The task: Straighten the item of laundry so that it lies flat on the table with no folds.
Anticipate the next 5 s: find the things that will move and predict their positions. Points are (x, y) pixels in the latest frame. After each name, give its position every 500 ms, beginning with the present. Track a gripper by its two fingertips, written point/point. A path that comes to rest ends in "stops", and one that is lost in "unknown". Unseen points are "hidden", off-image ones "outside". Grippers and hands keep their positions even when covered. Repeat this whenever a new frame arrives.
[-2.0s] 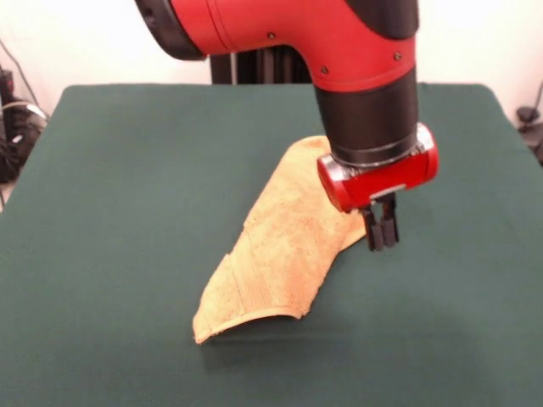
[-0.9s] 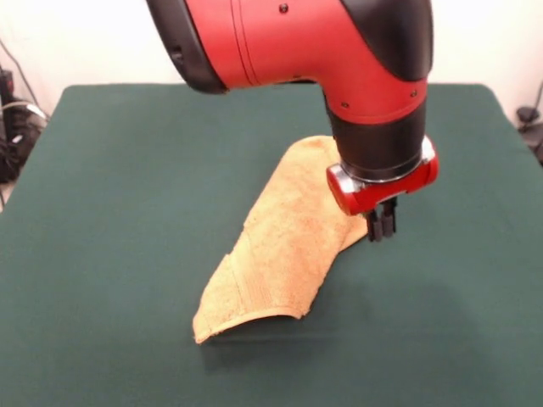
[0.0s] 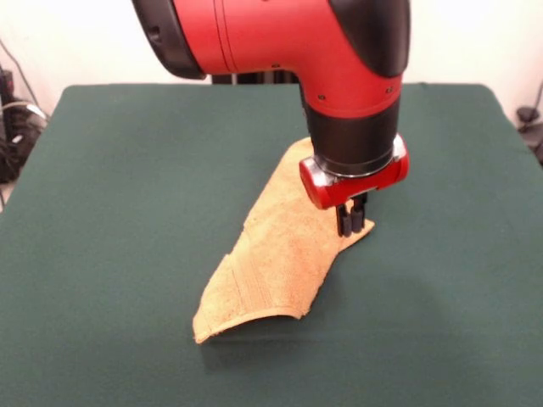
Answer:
gripper: (355, 231)/(355, 231) (350, 232)/(350, 232) (343, 234)/(343, 234) (341, 234)/(341, 234) (344, 232)/(344, 232) (346, 224)/(346, 224) (361, 219)/(361, 219) (372, 227)/(372, 227) (376, 227)/(376, 227) (389, 217)/(389, 217) (389, 212)/(389, 212)

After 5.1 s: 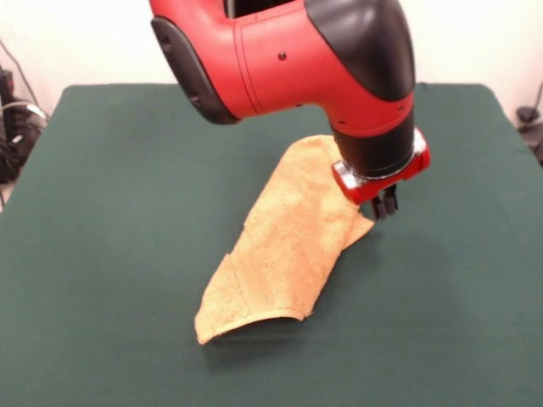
gripper: (391, 213)/(391, 213) (380, 212)/(380, 212) (376, 215)/(376, 215) (377, 234)/(377, 234) (376, 243)/(376, 243) (376, 242)/(376, 242) (374, 233)/(374, 233) (370, 227)/(370, 227) (361, 230)/(361, 230) stops

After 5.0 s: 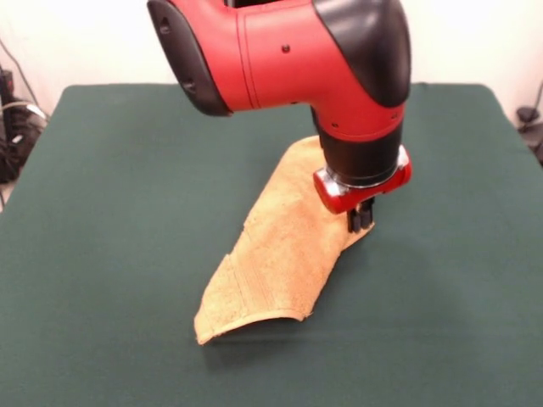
orange towel: (294, 231) (294, 231) (294, 231) (294, 232) (294, 232) (293, 233) (291, 235) (291, 235) (297, 240) (322, 261) (352, 286)
gripper: (364, 227)/(364, 227) (364, 213)/(364, 213) (363, 216)/(363, 216) (362, 225)/(362, 225) (362, 226)/(362, 226) (362, 228)/(362, 228) (362, 232)/(362, 232) (363, 233)/(363, 233) (365, 234)/(365, 234) (385, 258)/(385, 258) (443, 338)/(443, 338)

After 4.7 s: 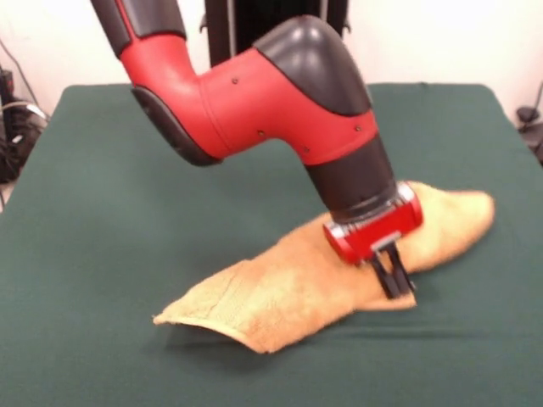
orange towel: (333, 270) (365, 298) stops
gripper: (400, 281)/(400, 281) (468, 351)/(468, 351) (505, 363)/(505, 363) (506, 362)/(506, 362) (485, 356)/(485, 356) (449, 340)/(449, 340) (441, 349)/(397, 354) (427, 359)/(378, 363) (380, 365)/(331, 369) (376, 369)/(331, 375) (406, 375)/(360, 383)

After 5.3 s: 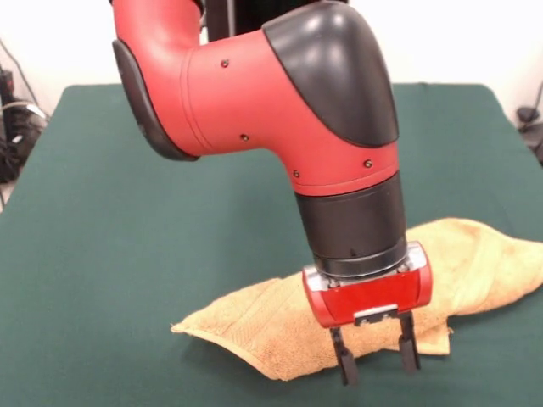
gripper: (409, 374)/(363, 383) (436, 350)/(393, 361) (458, 298)/(420, 312) (465, 305)/(427, 319) (466, 337)/(427, 349) (466, 341)/(427, 354) (468, 344)/(430, 356) (466, 351)/(427, 363) (465, 349)/(427, 362) (453, 334)/(416, 346) (436, 338)/(417, 344)

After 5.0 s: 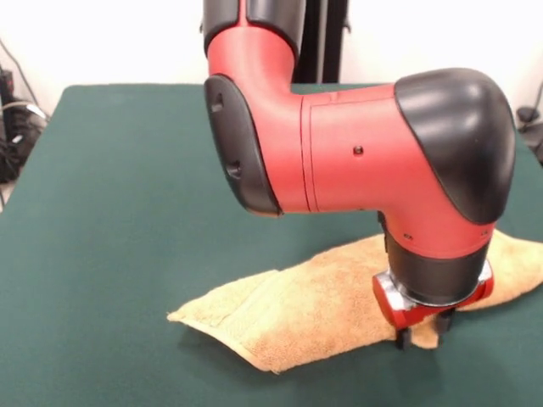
gripper: (442, 336)/(416, 344) (422, 337)/(422, 337) (423, 338)/(423, 338) (377, 356)/(377, 356) (331, 370)/(331, 370) (341, 336)/(341, 336) (371, 312)/(371, 312) (390, 339)/(341, 349) (373, 380)/(322, 388) (384, 374)/(334, 383) (404, 365)/(356, 375)

